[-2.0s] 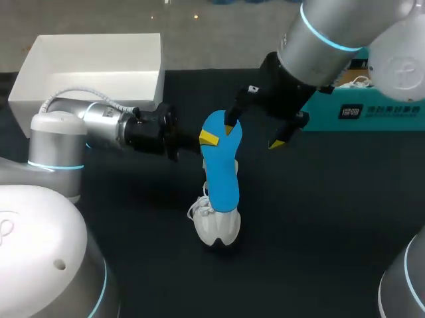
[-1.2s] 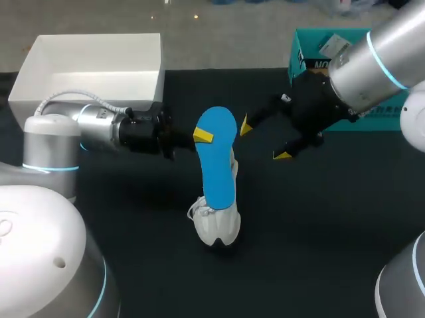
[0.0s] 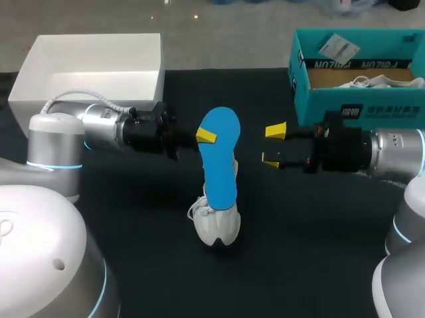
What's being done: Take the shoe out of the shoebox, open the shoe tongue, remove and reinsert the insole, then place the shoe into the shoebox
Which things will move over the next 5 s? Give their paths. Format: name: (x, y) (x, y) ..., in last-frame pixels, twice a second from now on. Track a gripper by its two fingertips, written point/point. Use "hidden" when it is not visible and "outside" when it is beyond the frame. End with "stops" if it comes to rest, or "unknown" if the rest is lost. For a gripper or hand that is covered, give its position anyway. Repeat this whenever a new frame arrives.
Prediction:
blue and black insole: (220, 156) (218, 157) (218, 157) (216, 145) (214, 132) (212, 126) (208, 124) (205, 122) (202, 119) (201, 116) (204, 120)
robot's left gripper: (215, 142)/(215, 140) (214, 143)/(213, 141) (213, 144)/(213, 142) (212, 141)/(211, 140) (212, 128)/(211, 127) (210, 122)/(210, 123) (204, 122)/(204, 124) (200, 126)/(199, 129) (198, 122)/(198, 125) (194, 99)/(194, 102) (198, 116)/(198, 118)

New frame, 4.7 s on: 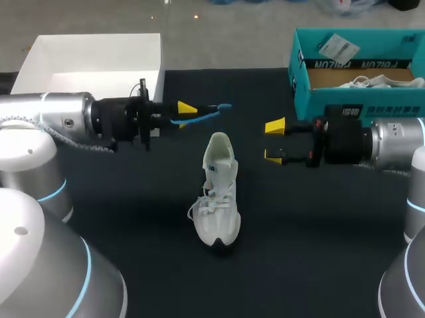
blue and black insole: (201, 115) (206, 123) (211, 131) (217, 137) (224, 133) (232, 130) (234, 130) (240, 123) (247, 106) (248, 99) (248, 95)
robot's left gripper: (197, 112)/(197, 115) (199, 117)/(199, 120) (202, 134)/(202, 136) (212, 135)/(212, 136) (222, 131)/(222, 133) (229, 128)/(229, 130) (230, 129)/(230, 130) (216, 130)/(215, 144) (168, 147)/(159, 173) (144, 158)/(130, 181) (140, 155)/(126, 180)
robot's right gripper: (265, 130)/(265, 153) (265, 130)/(265, 153) (264, 124)/(263, 147) (245, 122)/(248, 143) (234, 133)/(235, 146) (233, 132)/(234, 140) (234, 135)/(234, 137) (239, 128)/(239, 129) (247, 118)/(248, 119) (250, 106)/(251, 106) (249, 105)/(250, 105)

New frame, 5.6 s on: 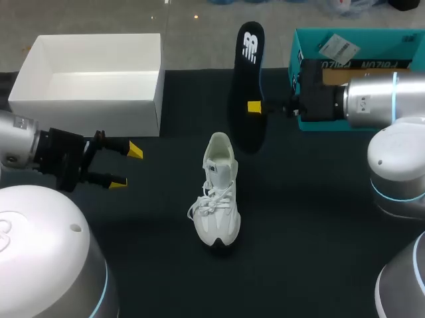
blue and black insole: (248, 90) (244, 86) (233, 90) (233, 89) (233, 95) (233, 105) (234, 106) (235, 107) (230, 108) (217, 108) (204, 109)
robot's right gripper: (249, 107)/(250, 107) (245, 102)/(246, 102) (233, 105)/(234, 105) (235, 106)/(236, 105) (235, 110)/(236, 109) (234, 117)/(235, 116) (235, 121)/(236, 121) (237, 117)/(238, 117) (234, 115)/(235, 114) (209, 110)/(210, 109) (202, 124)/(203, 123)

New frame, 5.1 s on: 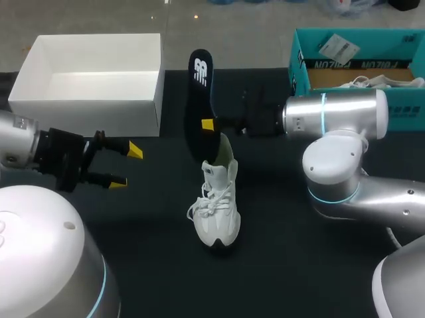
blue and black insole: (202, 109) (200, 99) (201, 105) (202, 109) (205, 109) (209, 108) (215, 102) (218, 107) (222, 117) (224, 126) (224, 131)
robot's right gripper: (202, 125)/(203, 124) (201, 114)/(201, 114) (196, 117)/(197, 117) (203, 125)/(204, 124) (208, 117)/(209, 116) (208, 127)/(209, 126) (216, 117)/(217, 117) (216, 124)/(216, 123) (223, 132)/(224, 132) (223, 142)/(223, 142) (219, 132)/(226, 129)

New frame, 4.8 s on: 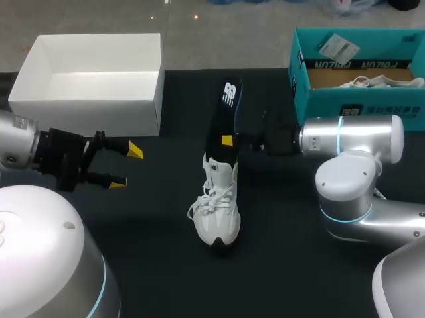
blue and black insole: (224, 131) (224, 134) (223, 139) (224, 143) (223, 151) (222, 157) (222, 162) (221, 170) (221, 173) (221, 177) (221, 179)
robot's right gripper: (223, 141)/(225, 140) (220, 131)/(222, 130) (223, 147)/(224, 147) (224, 129)/(227, 127) (224, 136)/(225, 136) (226, 151)/(227, 150) (224, 133)/(226, 131) (222, 149)/(222, 148) (221, 145)/(225, 142) (220, 141)/(221, 140) (221, 155)/(221, 155)

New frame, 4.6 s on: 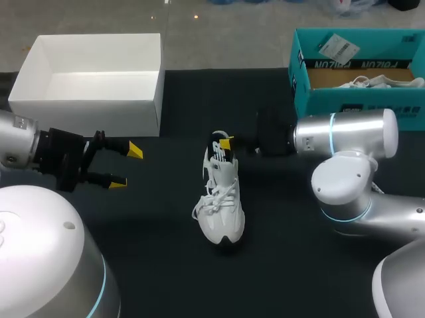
blue and black insole: (221, 178) (221, 179) (221, 181) (221, 184) stops
robot's right gripper: (221, 144)/(222, 144) (220, 156)/(221, 156) (217, 147)/(224, 142) (220, 150)/(221, 149) (218, 157)/(219, 157) (213, 157)/(223, 150) (218, 152)/(222, 148) (218, 156)/(219, 156) (217, 156)/(222, 152) (213, 152)/(230, 137) (226, 141)/(233, 136)

